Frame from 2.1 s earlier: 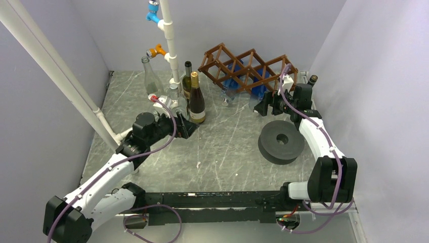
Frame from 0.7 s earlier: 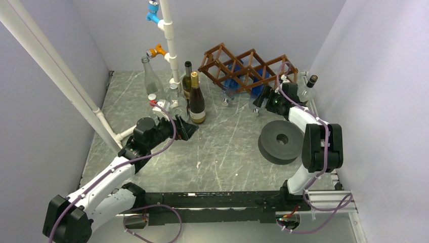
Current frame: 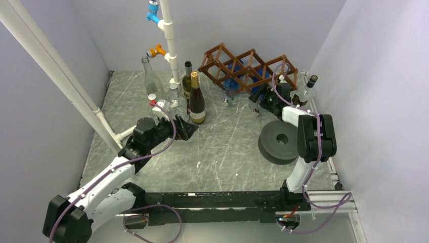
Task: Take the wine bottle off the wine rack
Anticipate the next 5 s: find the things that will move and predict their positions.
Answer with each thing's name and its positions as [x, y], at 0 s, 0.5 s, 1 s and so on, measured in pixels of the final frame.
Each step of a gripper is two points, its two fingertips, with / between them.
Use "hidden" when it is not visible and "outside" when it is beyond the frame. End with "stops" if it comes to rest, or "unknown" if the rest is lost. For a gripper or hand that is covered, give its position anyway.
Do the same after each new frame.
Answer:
blue square glass bottle: [259, 88] [259, 88] [259, 88] [259, 89] [259, 91] [258, 96] [257, 101] [257, 103] [256, 105] [255, 107] [253, 110]
robot's left gripper: [184, 123]/[197, 126] [184, 123]/[198, 126] [184, 123]/[198, 126] [184, 123]/[198, 126] [185, 125]/[198, 127] [186, 126]/[199, 128] [189, 126]/[201, 130] [203, 137]/[215, 141] [217, 140]/[230, 141] [224, 144]/[237, 144] [226, 142]/[239, 142]
robot's right gripper: [250, 98]/[262, 104] [250, 96]/[261, 104] [250, 96]/[260, 103] [251, 99]/[258, 104] [251, 101]/[258, 106] [251, 106]/[258, 111] [249, 109]/[257, 116] [248, 112]/[255, 119] [247, 115]/[254, 123] [247, 117]/[253, 124] [242, 122]/[249, 129]

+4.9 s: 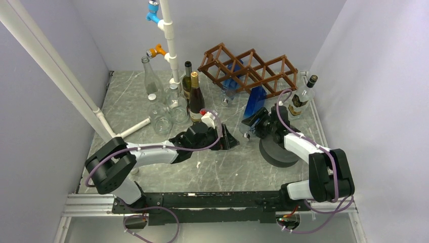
blue square glass bottle: [253, 109] [249, 113] [240, 117] [238, 117] [237, 117] [235, 117] [235, 117] [235, 117] [233, 119] [231, 121] [229, 126]
robot's left gripper: [225, 143]/[239, 142] [227, 139]/[240, 142] [226, 144]/[239, 148] [225, 148]/[237, 151] [226, 147]/[239, 151] [230, 146]/[239, 148] [229, 147]/[238, 149] [231, 149]/[236, 150] [228, 150]/[234, 151] [220, 150]/[226, 152] [214, 153]/[219, 156]
robot's right gripper: [243, 121]/[249, 129] [239, 125]/[246, 133] [232, 130]/[239, 137] [231, 131]/[238, 137] [229, 132]/[236, 138] [228, 132]/[236, 138] [227, 133]/[235, 139] [226, 133]/[234, 139] [224, 132]/[235, 140] [225, 127]/[236, 135] [229, 122]/[237, 127]

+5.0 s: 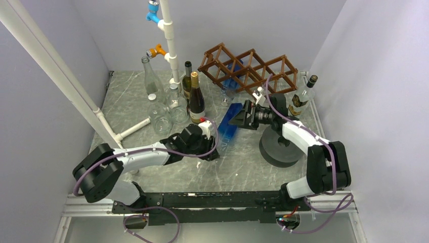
blue square glass bottle: [229, 126] [229, 133] [228, 137] [230, 138] [231, 137] [235, 140] [238, 140] [237, 140] [235, 140] [231, 140] [228, 141]
robot's left gripper: [213, 154]/[219, 156] [210, 157]/[215, 160] [210, 160]/[214, 161] [211, 161]/[215, 163] [211, 159]/[216, 160] [206, 140]/[217, 145] [198, 129]/[210, 138] [201, 127]/[211, 143] [211, 127]/[220, 145] [220, 126]/[228, 145] [226, 124]/[233, 143]
robot's right gripper: [229, 122]/[237, 125] [236, 139]/[235, 120] [233, 154]/[225, 135] [229, 152]/[222, 137] [228, 150]/[222, 137] [228, 148]/[224, 135] [228, 148]/[225, 134] [228, 144]/[226, 131] stops

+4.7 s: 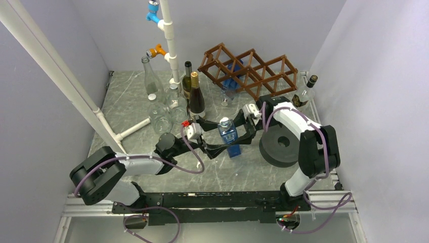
blue square glass bottle: [230, 140] [226, 143] [222, 146] [214, 146] [195, 139] [180, 131] [173, 123] [172, 122] [173, 123] [160, 125] [148, 124]
robot's left gripper: [223, 125]/[230, 144] [230, 125]/[235, 139] [229, 127]/[233, 139] [217, 129]/[223, 141] [195, 119]/[205, 128] [177, 111]/[189, 117] [165, 104]/[178, 107] [165, 99]/[178, 102] [167, 100]/[179, 105] [155, 107]/[168, 111] [136, 105]/[151, 105]
robot's right gripper: [230, 143]/[225, 131] [230, 145]/[225, 132] [232, 148]/[225, 130] [236, 137]/[229, 119] [231, 126]/[231, 112] [232, 116]/[238, 102] stops

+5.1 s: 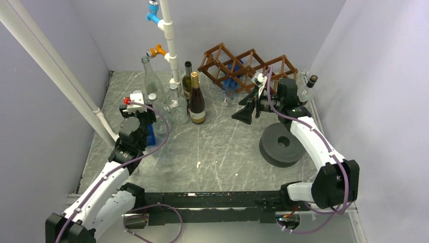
robot's left gripper: [133, 105]/[148, 103] [129, 104]/[143, 100] [125, 106]/[139, 101] [118, 107]/[138, 99] [116, 105]/[137, 94] [124, 98]/[146, 90] [142, 92]/[166, 94] [162, 98]/[182, 105] [177, 112]/[192, 119] [180, 120]/[195, 127] [178, 123]/[193, 130]
robot's right gripper: [232, 116]/[239, 103] [232, 116]/[239, 103] [232, 116]/[238, 103] [232, 116]/[238, 103] [232, 116]/[238, 103] [232, 116]/[239, 104] [235, 114]/[243, 102] [237, 114]/[244, 103] [236, 113]/[245, 104] [226, 104]/[241, 100] [225, 96]/[240, 95]

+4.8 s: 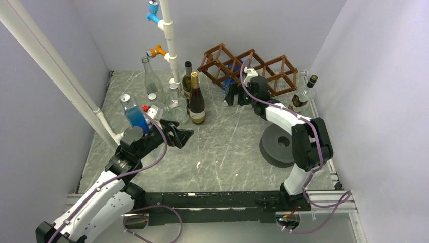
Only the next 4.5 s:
blue square glass bottle: [231, 81] [231, 81] [231, 81] [231, 82] [231, 88] [231, 97] [230, 103] [230, 106] [229, 110] [229, 113]
robot's left gripper: [179, 123]/[193, 130] [176, 123]/[191, 130] [175, 124]/[190, 130] [176, 124]/[190, 131] [176, 124]/[190, 131] [176, 126]/[190, 132] [178, 127]/[192, 132] [184, 129]/[198, 132] [191, 131]/[204, 133] [199, 133]/[212, 134]
robot's right gripper: [225, 98]/[241, 96] [224, 92]/[240, 93] [220, 92]/[235, 96] [222, 90]/[232, 95] [224, 95]/[232, 101] [225, 107]/[234, 113] [226, 114]/[234, 119] [226, 120]/[234, 125] [226, 126]/[234, 131] [228, 126]/[236, 131]

